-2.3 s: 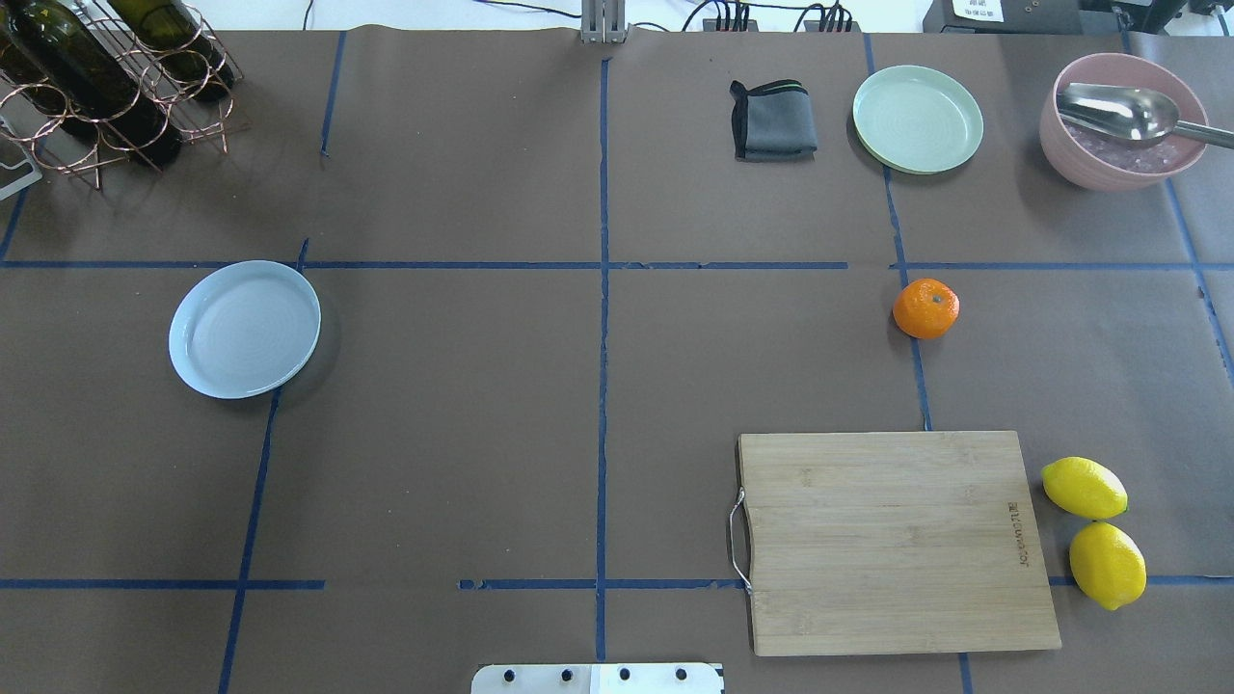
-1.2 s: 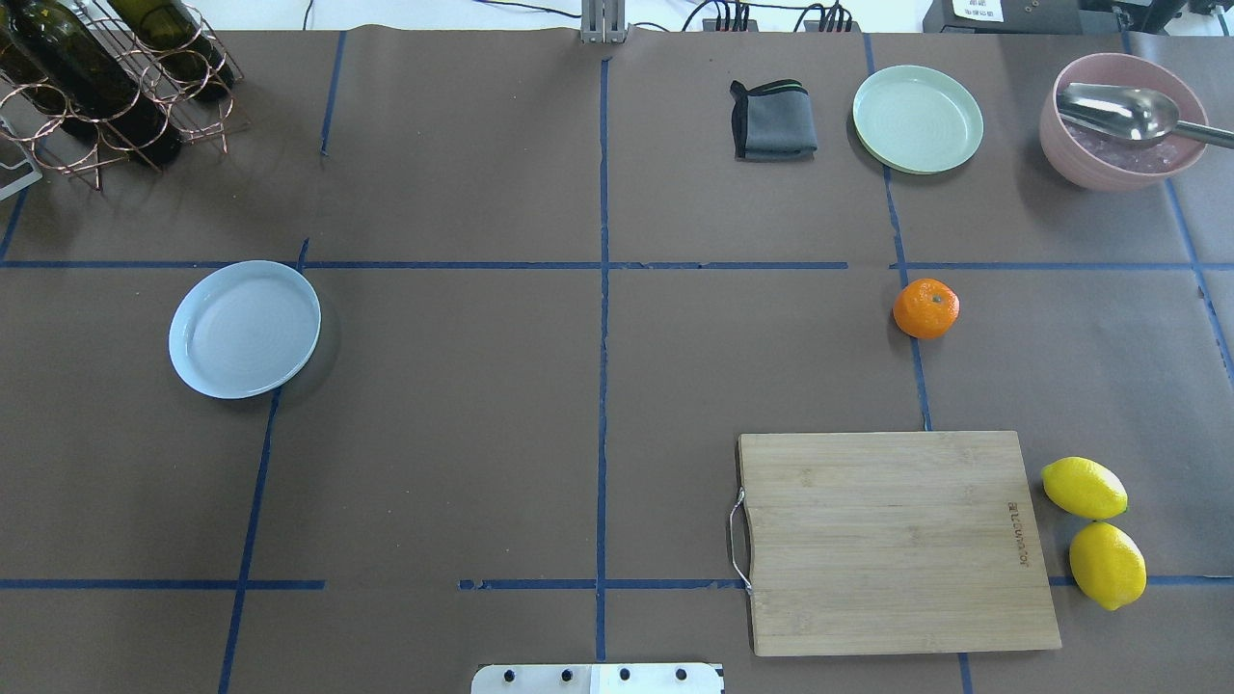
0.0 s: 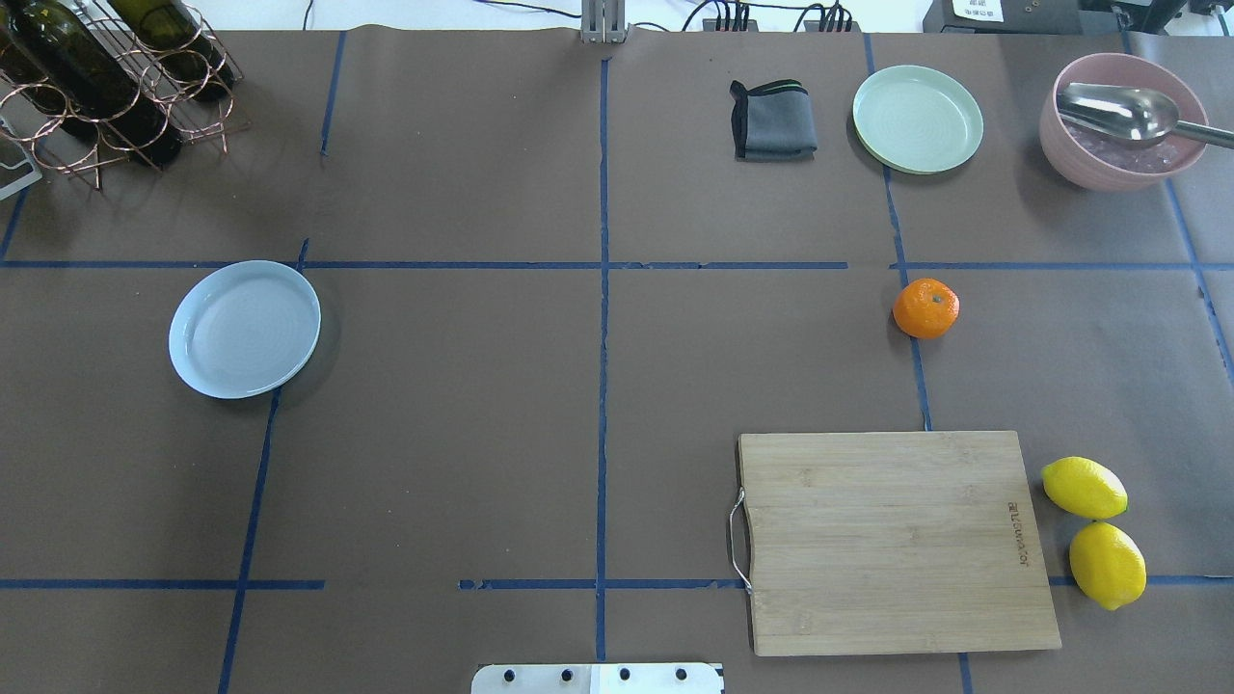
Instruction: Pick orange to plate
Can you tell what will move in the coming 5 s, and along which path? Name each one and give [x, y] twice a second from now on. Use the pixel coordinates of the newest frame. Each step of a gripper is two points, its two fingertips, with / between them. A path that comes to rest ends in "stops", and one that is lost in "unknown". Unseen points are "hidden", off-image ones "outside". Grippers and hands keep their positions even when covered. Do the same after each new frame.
light blue plate: [245, 330] [245, 330] [245, 330] [245, 330] [247, 330] [249, 330] [280, 325] [377, 310] [475, 295] [569, 302] [597, 327]
robot's left gripper: outside outside outside/[21, 240] [79, 309]/[136, 299] [116, 334]/[172, 325] [149, 342]/[194, 334] [179, 343]/[182, 343] [217, 332]/[218, 332] [347, 283]/[349, 283] [496, 311]/[498, 310] [523, 333]/[525, 333]

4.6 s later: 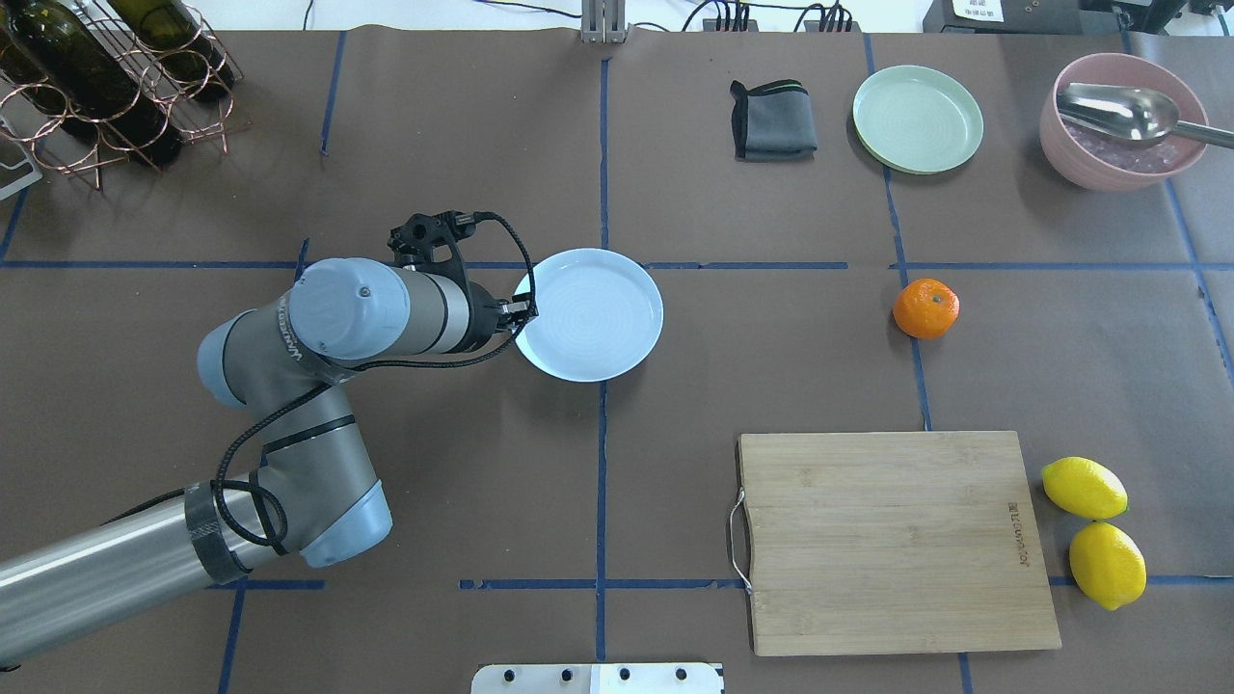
light blue plate: [588, 314] [598, 329] stops
robot's left gripper: [511, 321]/[513, 320] [523, 336]/[527, 335] [494, 337]/[543, 328] [365, 271]/[438, 280] [71, 184]/[148, 208] outside outside stops
robot's right gripper: outside outside outside outside outside [1232, 230]/outside [1045, 236]/[1111, 214] [916, 293]/[982, 273] [897, 310]/[962, 290] [899, 319]/[963, 299] [891, 327]/[954, 305]

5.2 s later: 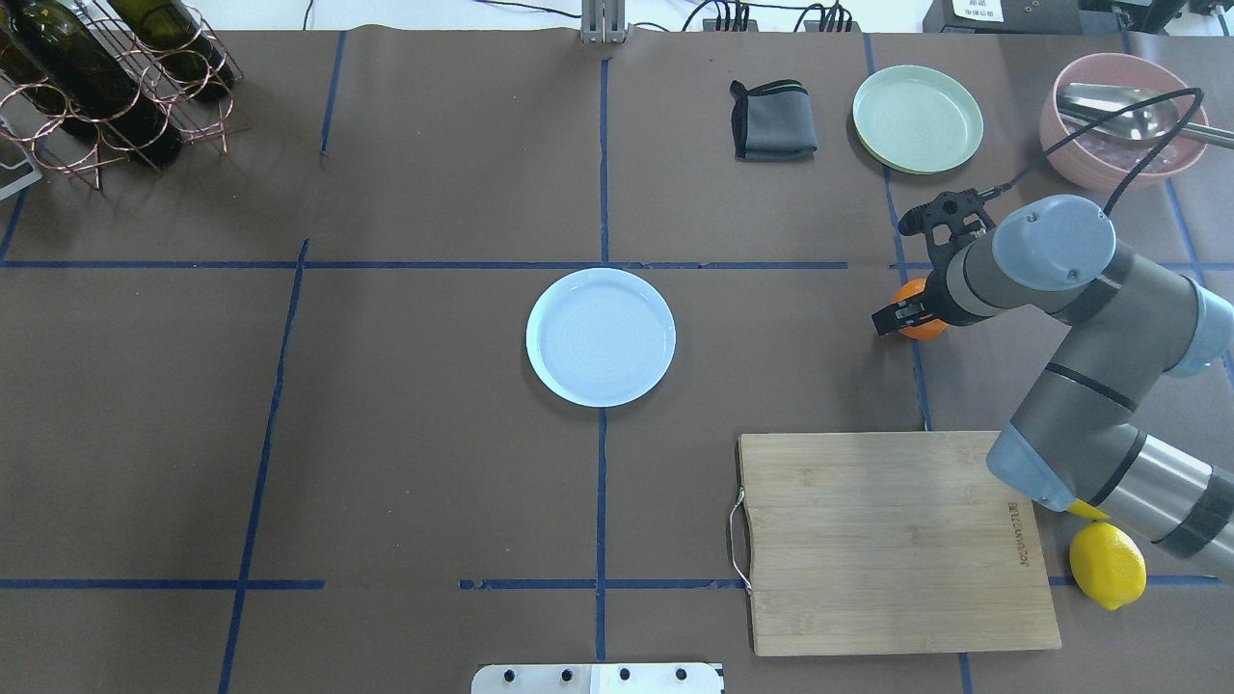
orange: [924, 308] [866, 294] [724, 281] [675, 298] [626, 314] [596, 324] stops
robot's right gripper: [884, 325]/[946, 303] [846, 304]/[897, 288] [682, 285]/[738, 277] [574, 305]/[630, 300] [567, 333]/[624, 327] [564, 311]/[633, 304] [664, 217]/[738, 201] [913, 161]/[979, 129] [1203, 185]/outside outside outside

